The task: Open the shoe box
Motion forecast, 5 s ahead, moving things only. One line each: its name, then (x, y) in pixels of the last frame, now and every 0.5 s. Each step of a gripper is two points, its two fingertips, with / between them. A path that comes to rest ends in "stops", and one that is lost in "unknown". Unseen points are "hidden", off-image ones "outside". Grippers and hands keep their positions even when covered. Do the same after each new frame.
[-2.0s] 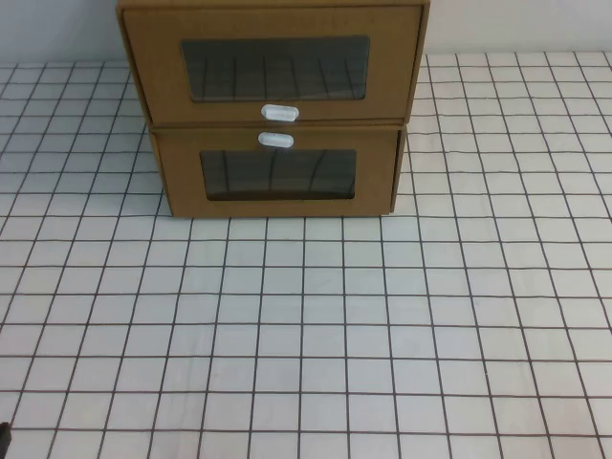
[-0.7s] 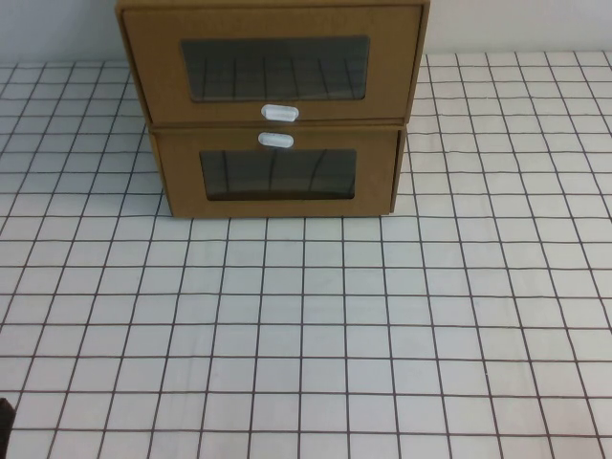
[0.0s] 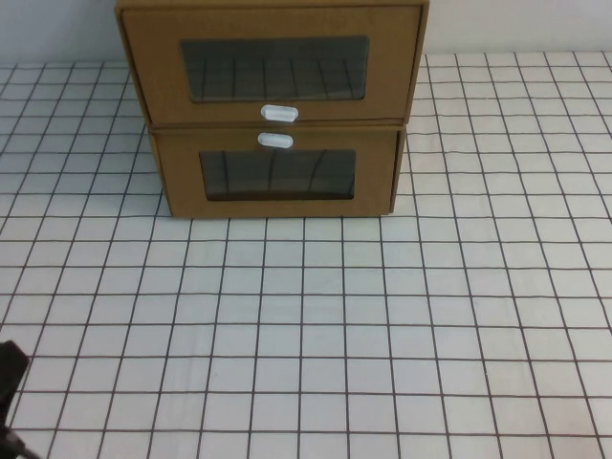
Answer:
left gripper: (10, 342)/(26, 358) (112, 99)/(112, 119) outside outside outside outside outside outside outside outside (216, 5)/(228, 4)
right gripper: outside outside outside outside outside outside (569, 242)/(569, 262) (445, 219)/(440, 245) (316, 190)/(307, 221) (295, 158)/(289, 190) (286, 130)/(283, 159)

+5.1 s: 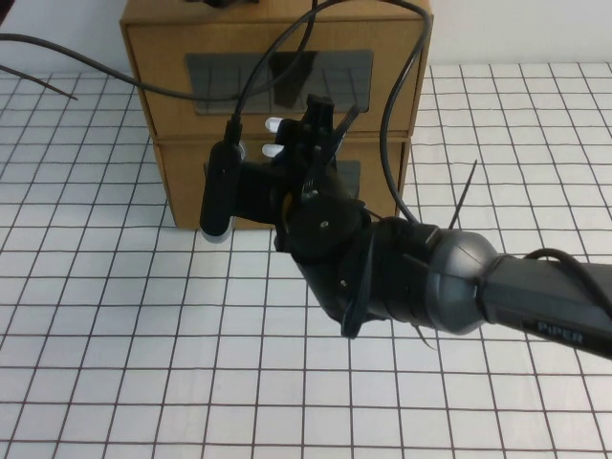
brown cardboard shoe box drawer with window: (278, 79) (278, 79) (278, 79) (278, 78) (278, 78) (278, 79) (278, 81) (274, 86) (272, 109) (276, 136) (266, 147)
right gripper: (285, 124)/(282, 153) (279, 118)/(277, 143) (277, 116)/(275, 139) (276, 116)/(275, 135) (277, 118)/(276, 131) (276, 119)/(275, 130) (274, 124)/(273, 134) (271, 143)/(270, 153) (271, 196)/(270, 207) (280, 249)/(279, 260) (298, 255)/(293, 290)

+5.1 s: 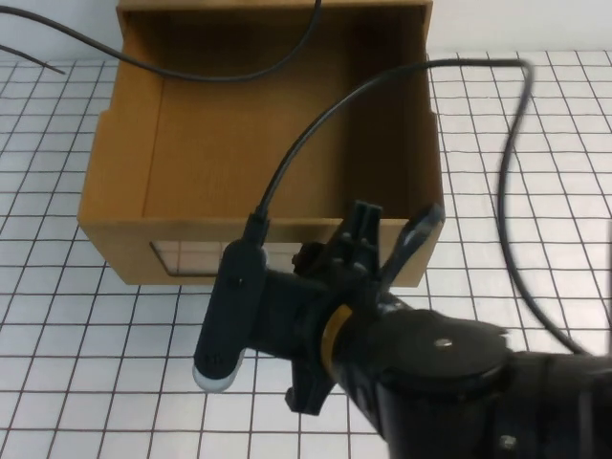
right gripper: (302, 254)/(296, 295) (426, 194)/(411, 233) (512, 134)/(497, 159) outside outside outside outside outside outside outside outside

